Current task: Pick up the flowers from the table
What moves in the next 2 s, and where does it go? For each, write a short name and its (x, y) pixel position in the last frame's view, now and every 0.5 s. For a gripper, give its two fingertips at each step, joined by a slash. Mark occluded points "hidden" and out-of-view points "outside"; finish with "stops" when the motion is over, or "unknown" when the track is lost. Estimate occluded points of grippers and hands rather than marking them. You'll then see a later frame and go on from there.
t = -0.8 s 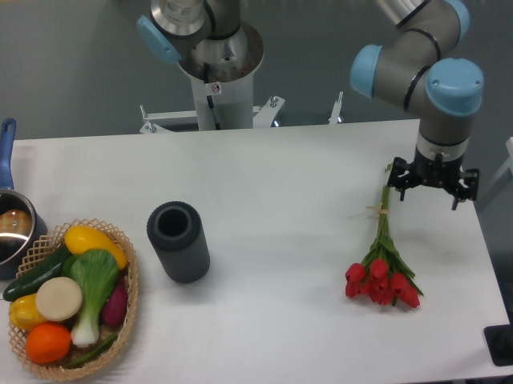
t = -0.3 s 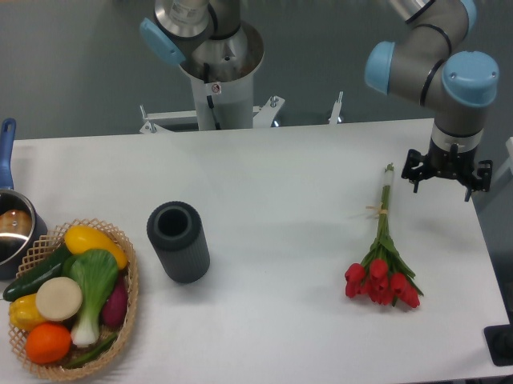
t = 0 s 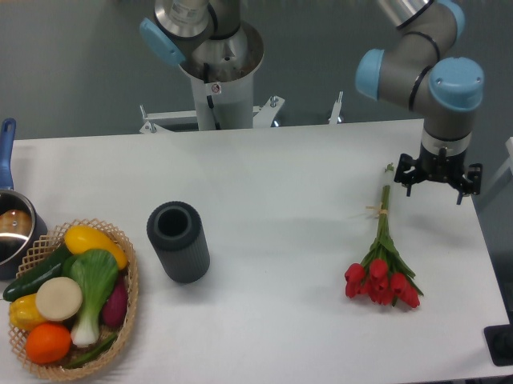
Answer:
bunch of red tulips: (382, 262) (382, 262) (382, 262) (385, 255) (388, 248)
gripper: (457, 200)/(411, 193) (429, 215)/(385, 204) (402, 250)/(360, 236) (374, 252)/(374, 252) (390, 238)/(390, 238)

